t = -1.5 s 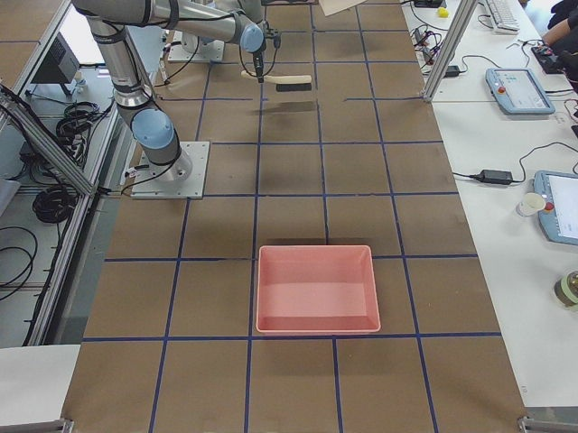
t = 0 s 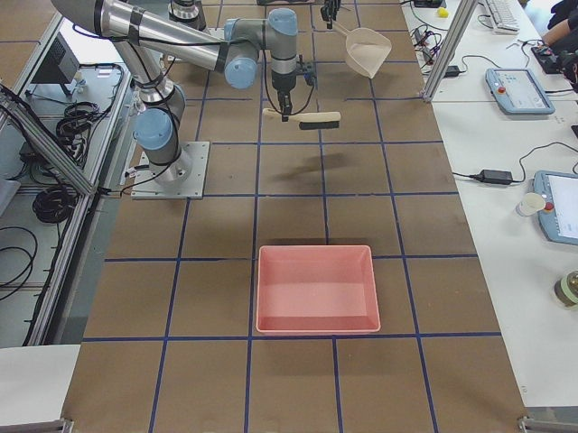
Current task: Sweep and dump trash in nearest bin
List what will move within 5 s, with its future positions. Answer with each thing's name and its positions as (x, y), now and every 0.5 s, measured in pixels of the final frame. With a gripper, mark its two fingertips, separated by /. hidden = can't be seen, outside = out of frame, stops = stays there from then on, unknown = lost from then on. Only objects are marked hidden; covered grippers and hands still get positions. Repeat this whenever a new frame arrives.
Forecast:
cream hand brush with black bristles: (307, 119) (309, 120) (310, 122) (310, 120) (310, 118) (310, 117) (309, 115) (294, 101) (280, 87) (267, 78) (259, 84)
beige dustpan: (365, 49) (361, 67) (357, 85) (357, 88) (354, 90) (350, 95) stops
robot's left gripper: (334, 26)/(330, 29) (329, 54)/(327, 58) (324, 71)/(323, 76) (323, 74)/(323, 78) (319, 78)/(319, 82) (321, 74)/(320, 83) (331, 44)/(329, 57) (318, 11)/(317, 23) outside outside outside
robot's right gripper: (284, 116)/(285, 120) (286, 121)/(287, 125) (287, 120)/(288, 125) (286, 119)/(288, 124) (287, 116)/(288, 121) (286, 115)/(287, 120) (285, 112)/(286, 117) (275, 96)/(276, 101) (258, 77)/(258, 82) (242, 76)/(242, 80) (238, 80)/(238, 85)

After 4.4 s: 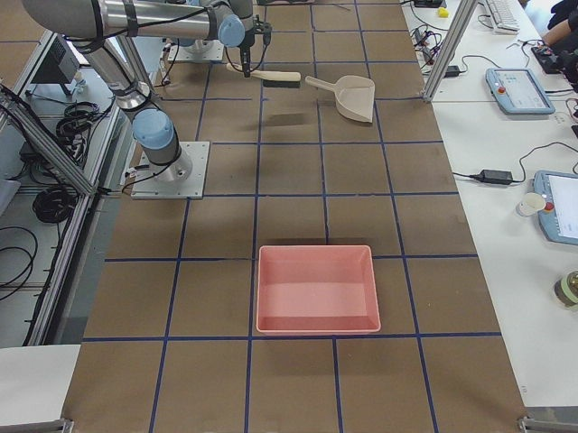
cream hand brush with black bristles: (269, 77) (260, 83) (259, 86) (259, 89) (259, 90) (258, 92) stops
robot's right gripper: (245, 73)/(245, 78) (238, 79)/(238, 83) (239, 84)/(239, 88) (239, 85)/(239, 89) (238, 88)/(238, 92) (238, 88)/(238, 92) (238, 85)/(238, 94) (246, 79)/(246, 90) (267, 72)/(267, 85) (291, 63)/(290, 79) (306, 59)/(305, 77)

